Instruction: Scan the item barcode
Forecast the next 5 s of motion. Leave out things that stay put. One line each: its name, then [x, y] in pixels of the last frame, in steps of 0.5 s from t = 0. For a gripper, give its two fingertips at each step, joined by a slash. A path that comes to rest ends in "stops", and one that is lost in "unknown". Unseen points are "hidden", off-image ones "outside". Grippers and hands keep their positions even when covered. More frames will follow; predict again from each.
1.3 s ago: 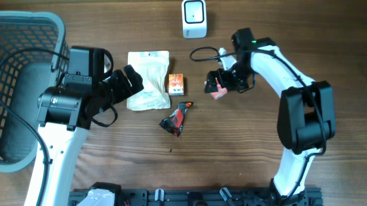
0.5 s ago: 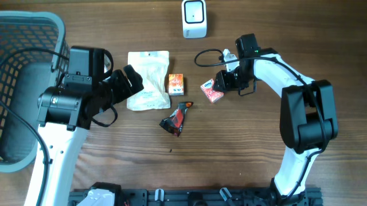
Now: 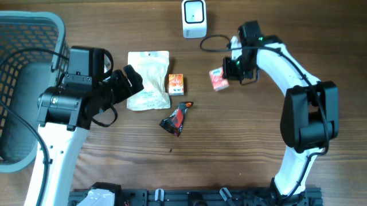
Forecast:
small red packet: [218, 79] [222, 77] [225, 75] [227, 73] [228, 73] [214, 41] hidden hidden hidden hidden hidden
robot's right gripper: [224, 76]/[225, 76] [222, 78]/[235, 80] [229, 74]/[242, 77] [226, 70]/[237, 76] [229, 74]/[233, 77] [220, 36]/[220, 37] [215, 22]/[216, 23] outside [198, 4]/[199, 3] [198, 6]/[199, 5] [269, 6]/[270, 6]

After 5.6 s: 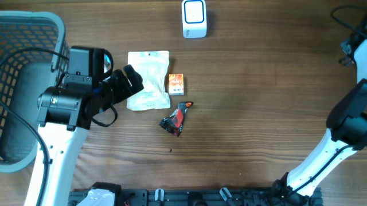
small orange packet: [176, 84] [176, 84] [176, 84] [176, 84] [176, 84] [176, 84] [188, 80] [190, 82] [192, 84] [188, 67] [200, 49]
robot's right gripper: [360, 53]/[361, 54] outside [349, 37]/[366, 50] [231, 26]/[244, 30] [173, 68]/[189, 70] [175, 84]/[186, 87] [191, 80]/[192, 80] [196, 82]/[208, 86] [195, 86]/[196, 86] [199, 57]/[200, 56] [193, 59]/[194, 59]

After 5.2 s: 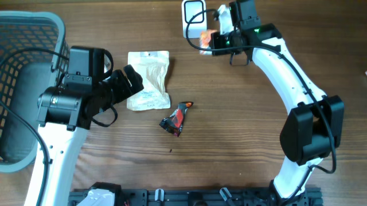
small orange packet: [208, 42] hidden hidden hidden hidden hidden [348, 72] hidden hidden [352, 76] hidden
robot's right gripper: [213, 42]/[214, 42] outside [192, 6]/[193, 5] [227, 1]/[228, 1] [335, 34]/[335, 35] [361, 61]/outside [357, 51]/outside [342, 67]/[342, 67] [349, 76]/[349, 76] [340, 61]/[340, 61] [348, 79]/[349, 79]

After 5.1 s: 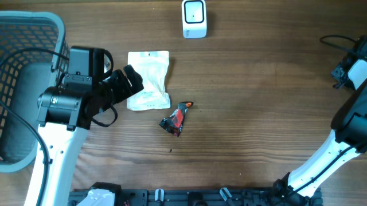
white plastic pouch: [149, 81] [149, 81] [149, 81] [149, 81] [148, 81] [172, 76] [196, 74] [209, 76] [222, 79] stops
robot's right gripper: [349, 79]/[350, 79] [282, 24]/[292, 31] [185, 48]/[205, 53] [149, 75]/[170, 78] [153, 77]/[164, 79] [174, 80]/[174, 80] [221, 72]/[221, 72] [218, 72]/[244, 70] [213, 87]/[232, 85] [224, 82]/[224, 82] [213, 83]/[234, 86]

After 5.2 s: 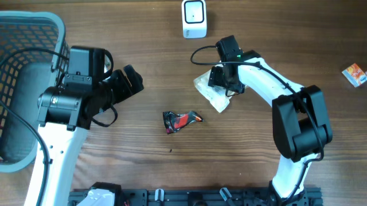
white plastic pouch: [222, 82] [218, 75] [217, 74] [217, 74] [217, 74] [215, 74] [212, 73] [205, 53] [204, 44] [208, 24] [214, 15]
robot's right gripper: [214, 83]/[233, 87] [229, 84]/[229, 84] [213, 80]/[233, 82] [203, 84]/[228, 84] [204, 84]/[225, 85] [217, 83]/[218, 83] [214, 82]/[214, 82] [207, 64]/[207, 64] [207, 55]/[207, 55] [209, 31]/[209, 31] [207, 12]/[207, 12]

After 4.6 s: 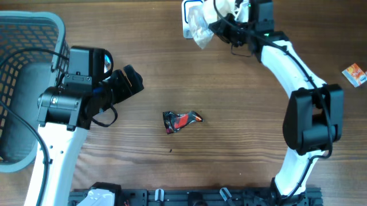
white plastic pouch: [209, 20] [215, 14] [214, 12] [276, 21] [328, 38] [346, 58] [346, 59] [348, 59] stops
robot's right gripper: [210, 26]/[210, 26] [208, 12]/[208, 12] [204, 20]/[205, 20] [272, 15]/[272, 15] [338, 53]/[338, 53] [344, 54]/[356, 68] [320, 59]/[320, 60] [345, 65]/[347, 67] [342, 44]/[346, 49] [230, 58]/[245, 70] [205, 77]/[231, 91]

